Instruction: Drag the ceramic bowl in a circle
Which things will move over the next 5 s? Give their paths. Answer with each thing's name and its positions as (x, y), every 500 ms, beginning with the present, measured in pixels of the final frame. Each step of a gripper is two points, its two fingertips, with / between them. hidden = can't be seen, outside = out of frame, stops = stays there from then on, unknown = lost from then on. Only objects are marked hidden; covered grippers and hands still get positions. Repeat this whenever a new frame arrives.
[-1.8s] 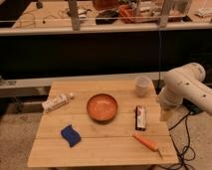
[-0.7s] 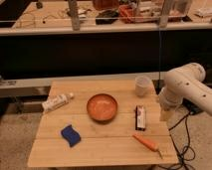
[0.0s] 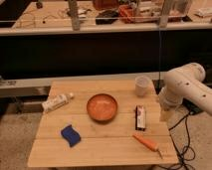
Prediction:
orange ceramic bowl: (102, 108) (102, 108) (102, 108) (102, 108) (102, 108) (102, 108) (102, 107) (104, 104) (106, 98) (101, 99) (99, 100)
robot's right gripper: (163, 121)/(158, 100) (148, 116)/(140, 94) (141, 115)/(132, 95) (128, 117)/(118, 99) (123, 115)/(113, 98) (120, 111)/(113, 100) (119, 115)/(109, 100) (117, 112)/(113, 106) (111, 108)/(110, 107) (108, 108)/(107, 107) (107, 107)/(106, 106)

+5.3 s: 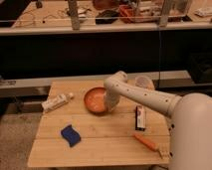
orange ceramic bowl: (98, 101) (101, 101) (101, 103) (100, 104) (94, 106) (99, 107) (99, 108) (92, 110) (99, 112) (96, 111) (98, 113)
robot's right gripper: (107, 109)/(106, 108) (111, 109)/(110, 108) (111, 110)/(110, 109) (112, 110)/(110, 109) (105, 112)/(104, 111) (113, 113)/(112, 112) (111, 112)/(110, 112) (104, 112)/(103, 112) (114, 115)/(112, 114) (110, 112)/(109, 112) (112, 112)/(110, 112)

